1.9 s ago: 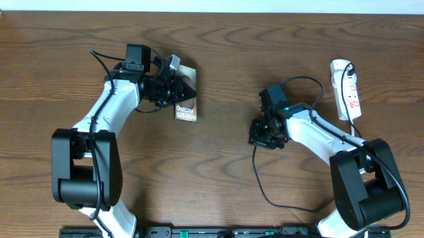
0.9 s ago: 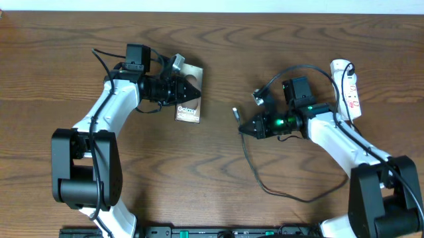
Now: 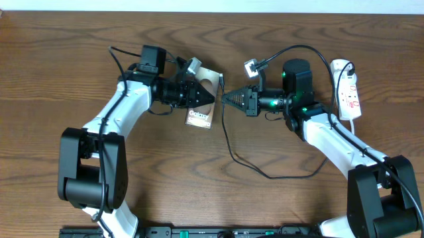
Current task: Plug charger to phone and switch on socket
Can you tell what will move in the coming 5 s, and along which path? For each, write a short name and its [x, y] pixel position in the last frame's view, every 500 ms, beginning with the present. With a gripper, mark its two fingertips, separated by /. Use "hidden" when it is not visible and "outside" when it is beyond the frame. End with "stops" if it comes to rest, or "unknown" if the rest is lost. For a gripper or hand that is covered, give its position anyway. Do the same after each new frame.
Galaxy smartphone: [203, 98] [214, 100] [216, 101] [215, 101] [215, 102] [220, 98] [224, 98] [227, 99] [229, 97] [211, 54] [213, 43]
robot's left gripper: [214, 100]/[214, 100] [228, 105]/[228, 105] [229, 105]/[229, 105] [227, 104]/[227, 104] [227, 105]/[227, 105] [233, 100]/[233, 100] [241, 104]/[241, 105] [241, 104]/[241, 104] [241, 100]/[241, 100] [219, 48]/[219, 47] [225, 35]/[226, 35]
robot's right gripper: [223, 97]/[223, 97] [220, 94]/[220, 94] [219, 91]/[219, 90] [215, 88]/[218, 88] [217, 90]/[218, 89] [223, 87]/[223, 87] [226, 88]/[226, 88] [225, 88]/[225, 88] [226, 87]/[226, 87] [231, 106]/[231, 106] [230, 110]/[230, 110]

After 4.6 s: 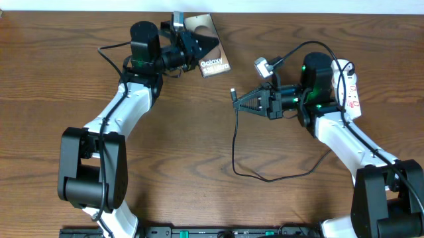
Galaxy smartphone: [207, 46] [215, 42] [220, 44] [226, 47] [226, 47] [225, 46] stops
robot's left gripper: [218, 42]/[218, 41] [227, 37]/[227, 36] [231, 42]/[232, 41] [241, 46]/[241, 45] [237, 44]/[238, 44] stops
robot's right gripper: [235, 105]/[235, 105] [230, 108]/[230, 108] [231, 101]/[231, 101] [230, 100]/[230, 100] [230, 99]/[230, 99] [230, 99]/[230, 99] [231, 97]/[231, 97] [231, 96]/[231, 96] stops

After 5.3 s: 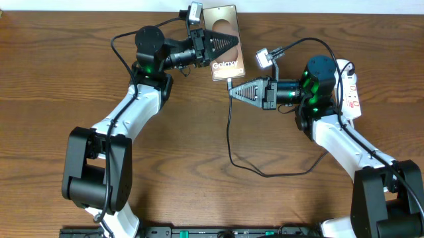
Galaxy smartphone: [224, 43] [224, 44] [228, 48] [229, 47] [232, 50] [236, 56] [236, 55] [235, 53] stops
robot's left gripper: [237, 41]/[237, 41] [238, 43]/[238, 43] [242, 48]/[242, 48] [242, 47]/[243, 47] [242, 47]/[243, 47] [249, 56]/[250, 56] [249, 54]/[249, 54] stops
robot's right gripper: [231, 92]/[231, 92] [231, 92]/[231, 92] [231, 92]/[231, 92] [231, 91]/[231, 91] [231, 91]/[231, 91] [232, 91]/[231, 86] [236, 106]/[233, 99] [227, 104]/[227, 100] [227, 100]/[227, 100] stops

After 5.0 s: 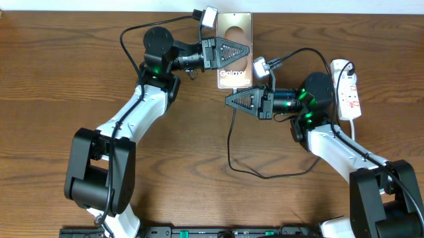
Galaxy smartphone: [235, 51] [235, 50] [243, 65] [244, 65] [244, 64] [243, 63] [244, 69] [245, 78] [245, 87] [239, 95] [231, 102]
black charging cable: [304, 173] [304, 173] [305, 173] [305, 173] [305, 173] [305, 173] [305, 178] [305, 186] [306, 192] [306, 196] [306, 198]
robot's left gripper: [249, 52]/[249, 52] [250, 52]/[250, 52] [258, 70]/[258, 70] [258, 70]/[258, 70] [257, 68]/[257, 68] [257, 66]/[257, 66] [247, 58]/[249, 61] [216, 43]/[218, 46] [217, 46]/[218, 50] stops
robot's right gripper: [227, 99]/[227, 99] [228, 99]/[228, 99] [236, 88]/[236, 82] [237, 99]/[234, 91] [237, 96]/[235, 91] [237, 88]/[237, 88] [236, 88]/[236, 88] [238, 98]/[238, 98] [240, 104]/[240, 104] [234, 114]/[234, 114] [228, 119]/[229, 119]

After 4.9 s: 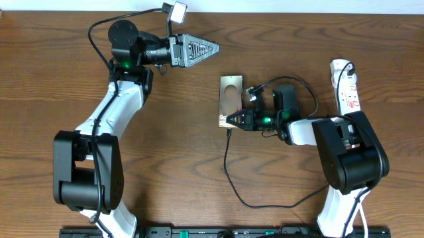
robot's right gripper: [228, 119]/[228, 119] [228, 117]/[232, 118] [225, 113]/[236, 117] [235, 108]/[253, 115] [247, 88]/[276, 87] [303, 43]/[339, 41] [369, 43]/[407, 49] [371, 78]/[403, 88] [359, 87]/[388, 97] [356, 88]/[384, 99] [356, 85]/[383, 97]

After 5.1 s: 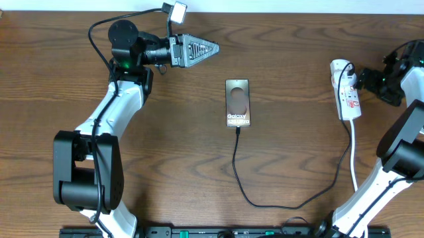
robot's right gripper: [355, 85]/[382, 97] [355, 86]/[380, 99] [353, 89]/[379, 102] [362, 83]/[392, 96] [323, 56]/[358, 58] [313, 58]/[347, 58] [313, 58]/[347, 58] [379, 56]/[421, 66] [390, 89]/outside [330, 149]/[363, 160] [312, 172]/[343, 180]

